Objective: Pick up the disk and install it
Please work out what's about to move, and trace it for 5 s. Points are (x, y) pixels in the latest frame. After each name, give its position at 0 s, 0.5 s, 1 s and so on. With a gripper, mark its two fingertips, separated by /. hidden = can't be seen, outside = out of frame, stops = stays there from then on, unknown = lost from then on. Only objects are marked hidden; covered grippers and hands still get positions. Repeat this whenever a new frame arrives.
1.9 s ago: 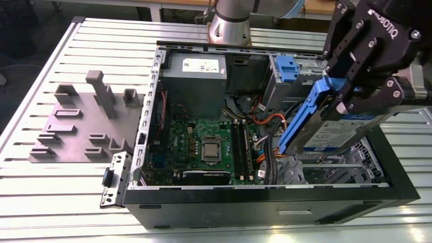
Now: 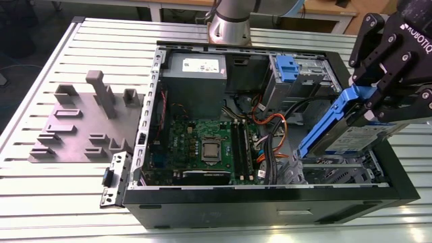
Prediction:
hard disk in blue caddy: (358, 125) (358, 126) (358, 127) (357, 129) (357, 130) (356, 131) (355, 133) (353, 135) (351, 138) stops
gripper: (347, 104)/(354, 121) (347, 106)/(354, 123) (346, 108)/(354, 125) (345, 109)/(353, 126) (345, 111)/(352, 128) (343, 113)/(350, 130) (340, 116)/(347, 133) (337, 120)/(344, 137) (334, 124)/(341, 140) stops

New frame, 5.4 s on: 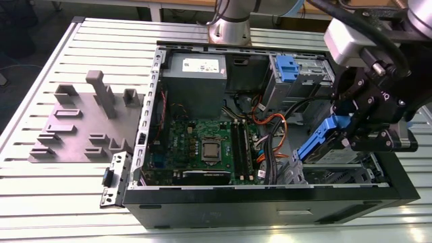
hard disk in blue caddy: (348, 142) (346, 144) (343, 147) (342, 148) (340, 150) (338, 151) (337, 153) (337, 153) (334, 154) (320, 164) (320, 164)
gripper: (330, 129)/(336, 145) (328, 132)/(333, 148) (325, 136)/(330, 151) (322, 139)/(328, 155) (320, 142)/(325, 158) (320, 143)/(325, 159) (319, 141)/(325, 161) (321, 139)/(327, 158) (325, 134)/(332, 154) stops

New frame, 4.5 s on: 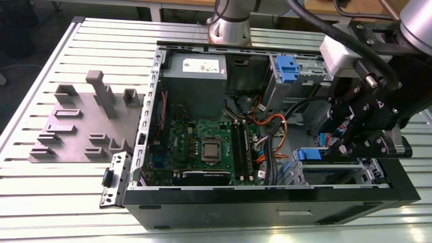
gripper: (327, 132)/(334, 151) (325, 134)/(332, 154) (324, 140)/(328, 154) (323, 148)/(324, 151) stops

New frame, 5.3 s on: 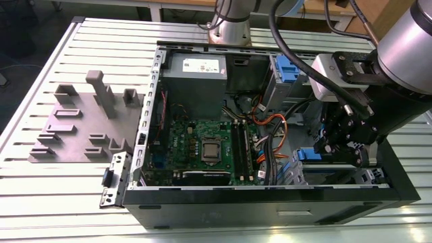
gripper: (321, 150)/(321, 150) (323, 147)/(323, 147) (323, 144)/(323, 144) (322, 140)/(322, 141) (322, 138)/(322, 139) (322, 138)/(322, 138) (323, 137)/(323, 138) (324, 137)/(324, 138) stops

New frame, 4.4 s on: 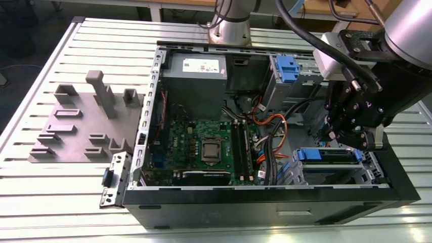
gripper: (325, 137)/(325, 138) (326, 137)/(326, 138) (328, 137)/(328, 138) (328, 135)/(328, 135) (330, 133)/(330, 133) (334, 131)/(334, 131) (337, 129)/(337, 130) (339, 129)/(339, 129) stops

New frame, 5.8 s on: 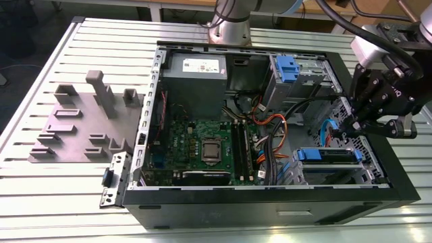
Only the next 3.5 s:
gripper: (347, 129)/(347, 129) (349, 129)/(350, 129) (352, 129)/(352, 129) (352, 128)/(353, 130) (351, 125)/(354, 133) stops

